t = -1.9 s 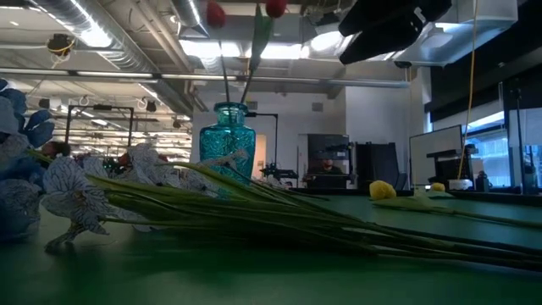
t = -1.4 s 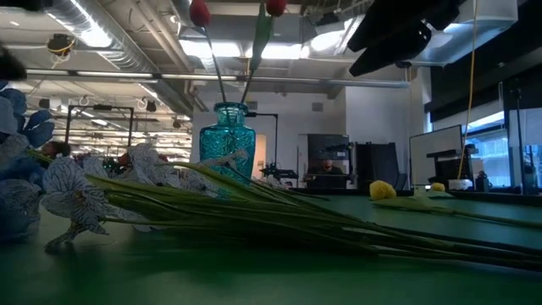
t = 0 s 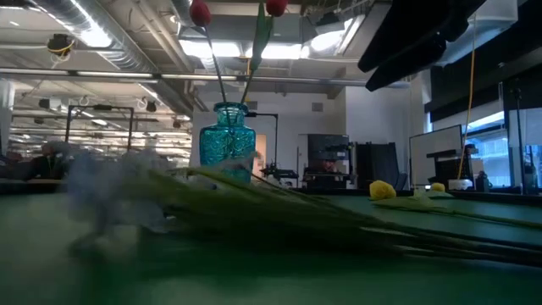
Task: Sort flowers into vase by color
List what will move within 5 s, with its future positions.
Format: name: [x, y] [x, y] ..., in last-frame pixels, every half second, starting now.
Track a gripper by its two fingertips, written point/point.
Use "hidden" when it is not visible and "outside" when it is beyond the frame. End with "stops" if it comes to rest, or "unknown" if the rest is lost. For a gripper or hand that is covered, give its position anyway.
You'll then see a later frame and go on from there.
blue flower bunch: hidden hidden [222, 4] [237, 17] [244, 32] [247, 44] [246, 50] [247, 51] stops
robot's left gripper: outside outside outside outside [246, 6]/[247, 3] [248, 43]/[251, 36] [233, 39]/[233, 33] [230, 38]/[229, 32] [212, 14]/[205, 11] [148, 49]/[144, 45] [124, 144]/[139, 148]
robot's right gripper: [361, 68]/[369, 89] [358, 70]/[368, 89] [365, 88]/[373, 101] [362, 87]/[372, 99] [364, 88]/[372, 100] [369, 89]/[375, 104] [370, 90]/[376, 105] stops

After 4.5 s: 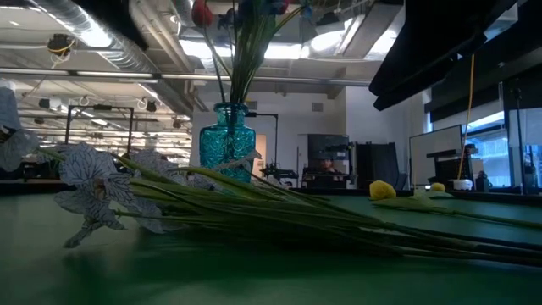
blue flower bunch: hidden hidden hidden hidden hidden [161, 137] hidden hidden [204, 1] [237, 9] [248, 20]
robot's left gripper: [148, 49]/[144, 45] [124, 144]/[139, 148] [109, 175]/[128, 175] [101, 194]/[118, 193] [152, 184]/[154, 183] [142, 105]/[142, 105] outside outside outside outside outside
robot's right gripper: [373, 90]/[379, 107] [372, 91]/[376, 105] [374, 78]/[375, 99] [380, 72]/[366, 91] [391, 79]/[370, 95] [383, 71]/[374, 98] [374, 64]/[373, 97] [359, 53]/[363, 88] stops

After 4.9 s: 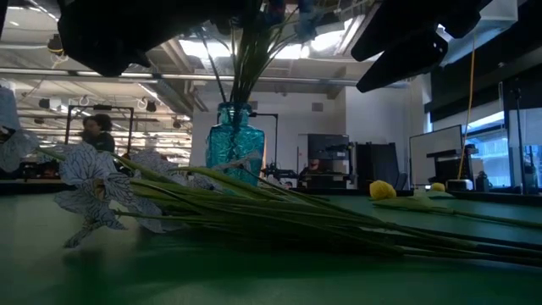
red tulip with bare stem: [213, 65] [210, 66] [206, 66] [203, 66] stops
blue flower bunch: [249, 19] [246, 25] [250, 29] [251, 32] [252, 35] stops
teal glass vase: [235, 152] [223, 153] [223, 153] [226, 154] stops
yellow tulip: [432, 207] [432, 207] [432, 207] [432, 207] [432, 207] [433, 207] [437, 184] [461, 99] [500, 7] hidden hidden
robot's left gripper: outside outside outside [227, 1]/outside outside outside outside outside outside outside outside
robot's right gripper: [357, 55]/[362, 89] [358, 55]/[363, 90] [375, 79]/[378, 106] [383, 138]/[406, 146] [386, 151]/[407, 152] [390, 190]/[406, 185] [405, 208]/[406, 208] [420, 100]/[420, 100] outside outside outside

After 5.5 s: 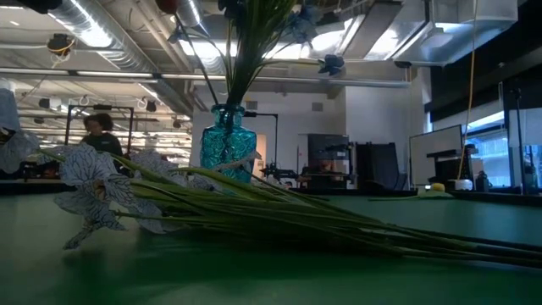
robot's right gripper: outside outside outside outside outside [453, 45]/[458, 56] [400, 108]/[418, 110] [404, 158]/[427, 161] [396, 195]/[419, 199] [404, 198]/[414, 198] [421, 195]/[424, 195]

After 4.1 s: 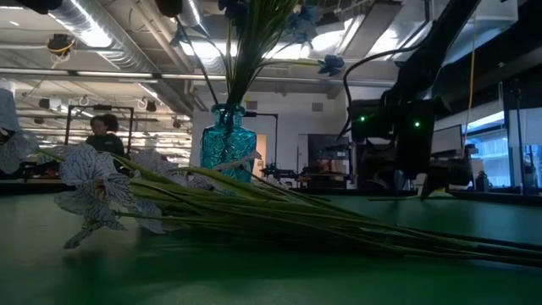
white veined flower bunch: [217, 205] [213, 206] [209, 207] [206, 208] [212, 207] stops
yellow tulip: [422, 194] [417, 195] [412, 196] [406, 197] [402, 197] [370, 145] [347, 105] hidden hidden hidden hidden
robot's right gripper: [396, 195]/[419, 200] [407, 198]/[411, 199] [424, 193]/[427, 192] [401, 179]/[421, 177] [385, 198]/[397, 197] [362, 164]/[363, 164] [312, 39]/[312, 39] outside outside outside outside

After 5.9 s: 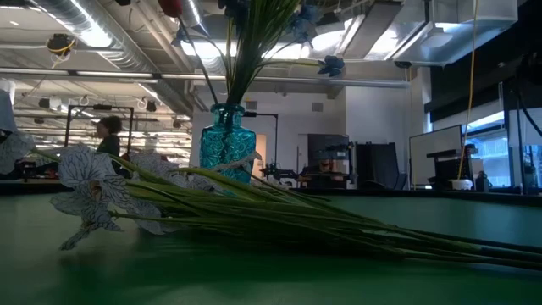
robot's right gripper: outside outside outside outside outside outside outside outside outside [382, 19]/[376, 36] [316, 81]/[321, 87]

